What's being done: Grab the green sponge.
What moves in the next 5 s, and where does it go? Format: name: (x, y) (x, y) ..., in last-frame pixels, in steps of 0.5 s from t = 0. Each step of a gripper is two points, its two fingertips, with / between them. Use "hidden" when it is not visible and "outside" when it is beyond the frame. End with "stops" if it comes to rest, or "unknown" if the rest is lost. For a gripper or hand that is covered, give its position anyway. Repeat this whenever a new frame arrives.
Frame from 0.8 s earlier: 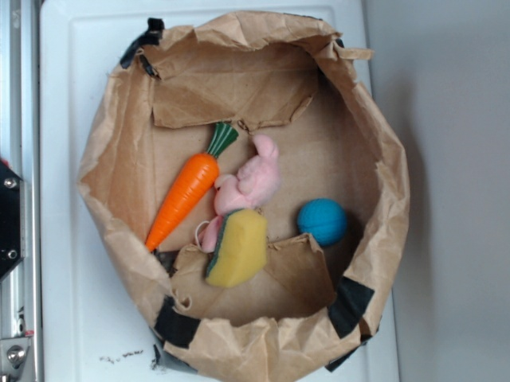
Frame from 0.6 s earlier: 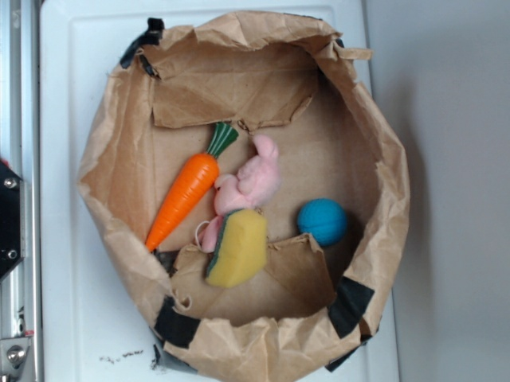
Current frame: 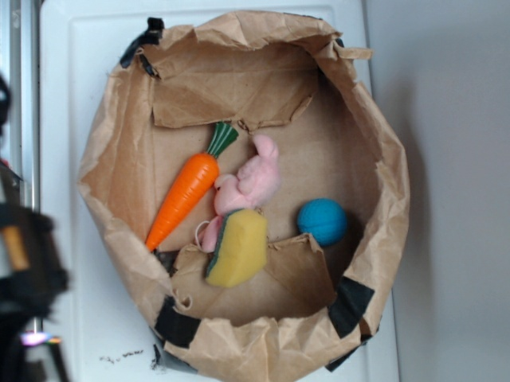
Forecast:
green and yellow sponge: (237, 247) (237, 247) hidden hidden (231, 244) (216, 235) (202, 226) (198, 222) (198, 222) hidden hidden
pink plush bunny: (245, 189) (245, 189) (245, 189) (245, 189) (248, 189) (256, 189) (264, 189) stops
black robot gripper: (52, 247)/(44, 346) (122, 244)/(119, 339) (267, 211)/(267, 302) (240, 206)/(247, 295) (204, 205)/(219, 291) (157, 209)/(177, 292) (110, 213)/(136, 294) (61, 225)/(96, 301) (129, 215)/(175, 296) (195, 205)/(247, 285) (213, 193)/(265, 269)

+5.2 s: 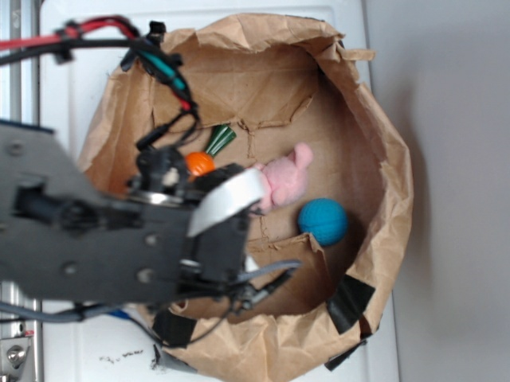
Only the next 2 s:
pink plush bunny: (267, 189) (272, 193) (276, 197) (275, 194) (274, 191)
black robot gripper: (191, 187)/(243, 263) (187, 196)/(224, 256) (196, 211)/(216, 252) stops

